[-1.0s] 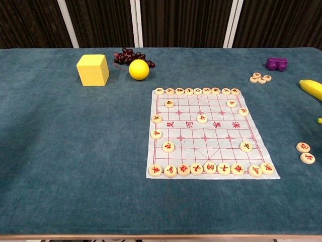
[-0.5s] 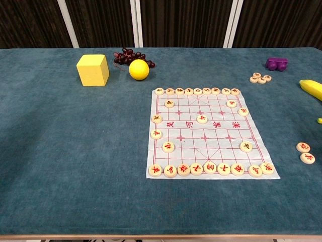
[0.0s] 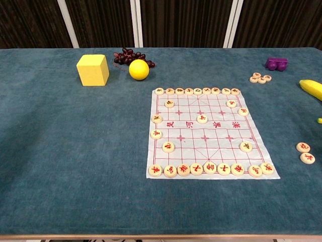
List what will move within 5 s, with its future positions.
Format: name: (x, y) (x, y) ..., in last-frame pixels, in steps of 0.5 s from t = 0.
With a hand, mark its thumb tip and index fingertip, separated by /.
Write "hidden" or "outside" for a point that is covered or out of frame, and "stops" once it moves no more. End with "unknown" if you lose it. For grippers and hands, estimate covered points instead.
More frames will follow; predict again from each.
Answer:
robot hand: outside outside outside (270, 102)/(254, 79) (227, 110)/(216, 90) (212, 119)/(204, 102) (210, 122)/(204, 108) (209, 126)/(203, 113) (205, 127)/(202, 114) (202, 126)/(200, 114) (202, 121)/(200, 110)

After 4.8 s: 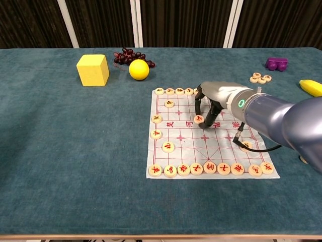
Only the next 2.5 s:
round xiangqi piece with red character: (199, 119) (204, 108) stops
robot hand: (200, 126)/(198, 114) (205, 113)/(203, 103) (205, 114)/(203, 103) (205, 115)/(202, 104) (207, 104)/(202, 89) (268, 83)/(256, 57)

